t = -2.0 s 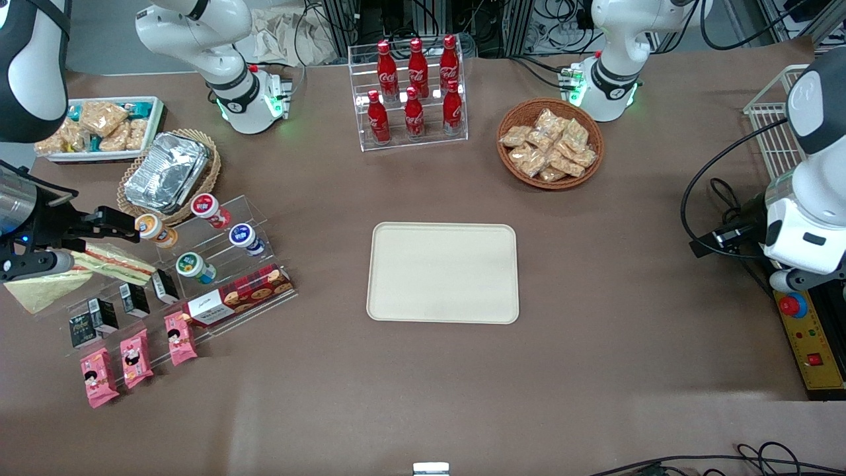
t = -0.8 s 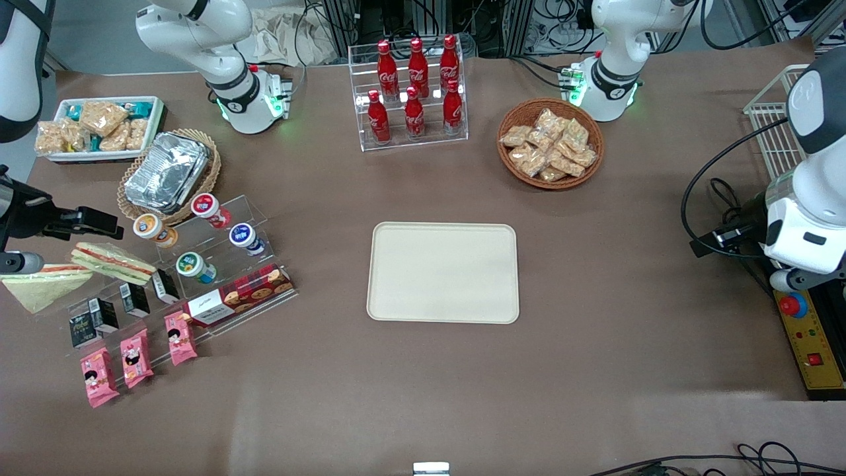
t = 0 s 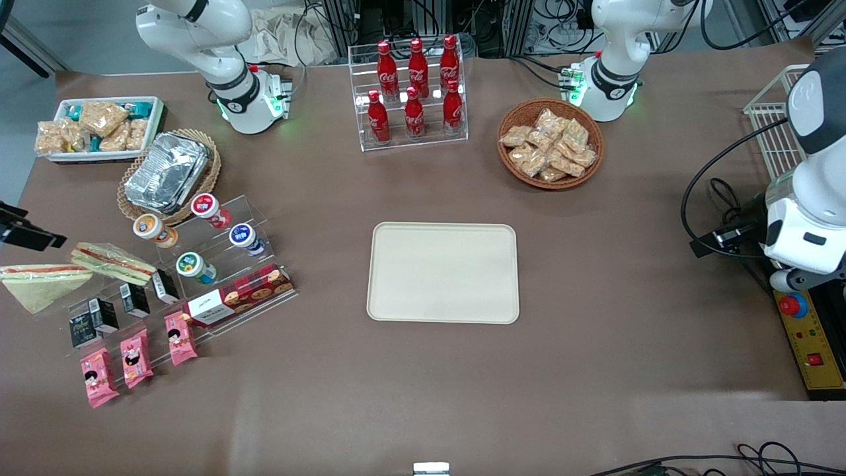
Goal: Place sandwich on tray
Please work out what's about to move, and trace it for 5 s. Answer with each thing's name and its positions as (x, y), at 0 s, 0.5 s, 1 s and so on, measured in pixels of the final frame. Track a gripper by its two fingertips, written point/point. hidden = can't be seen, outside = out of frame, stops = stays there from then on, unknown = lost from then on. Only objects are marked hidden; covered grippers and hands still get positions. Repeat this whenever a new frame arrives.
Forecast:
wrapped triangular sandwich: (44, 284) (44, 284) (44, 284) (44, 284) (44, 284) (44, 284) (44, 284) (44, 284) (42, 288) (30, 302) (22, 309)
left gripper: (61, 246)/(66, 238) outside outside outside (18, 287)/(9, 251) (28, 294)/(19, 258) (36, 293)/(27, 262) (36, 291)/(21, 267) (32, 293)/(16, 278) (16, 304)/(5, 291) outside

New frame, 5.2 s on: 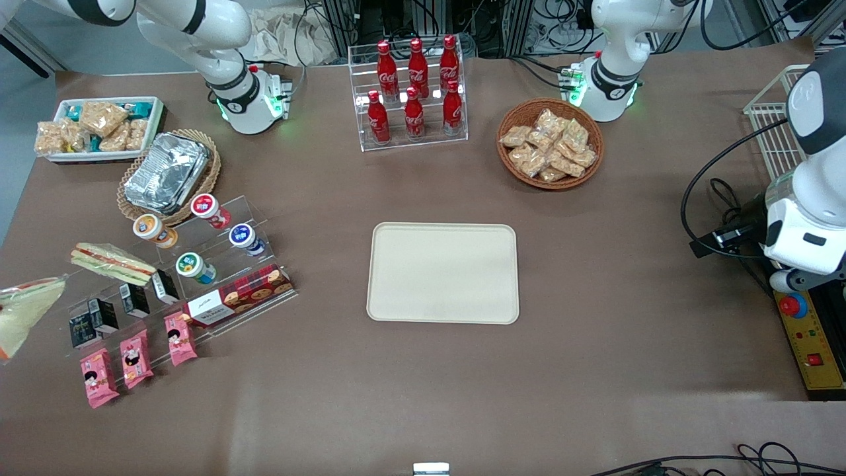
wrapped triangular sandwich: (20, 311) (130, 298) (222, 295) (310, 294) (398, 292) (421, 296) (426, 301) stops
left gripper: outside (140, 286)/(133, 268) (216, 287)/(213, 273) (306, 290)/(307, 278) (396, 292)/(402, 283) (417, 296)/(423, 287) (420, 300)/(426, 291) (419, 302)/(429, 293) (399, 302)/(409, 292) (356, 300)/(359, 287) (312, 298)/(309, 283)

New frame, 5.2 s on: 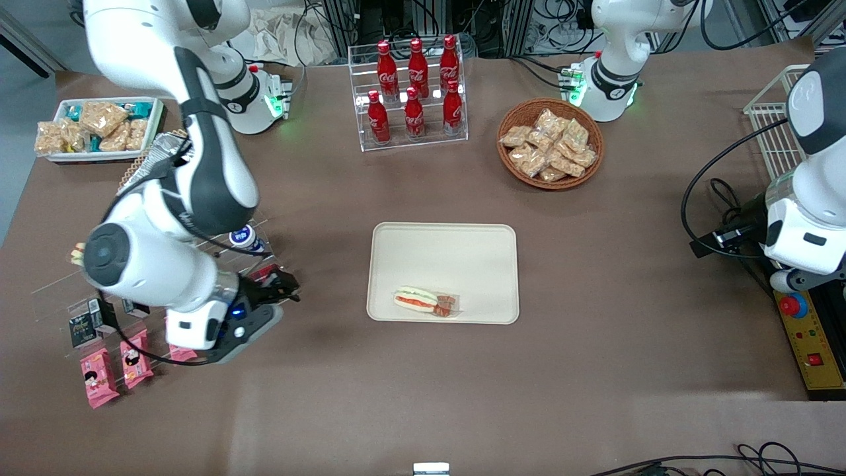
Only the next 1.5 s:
left gripper: (299, 297)/(293, 282) (234, 281)/(229, 266) (169, 264)/(164, 251) (104, 247)/(99, 236)

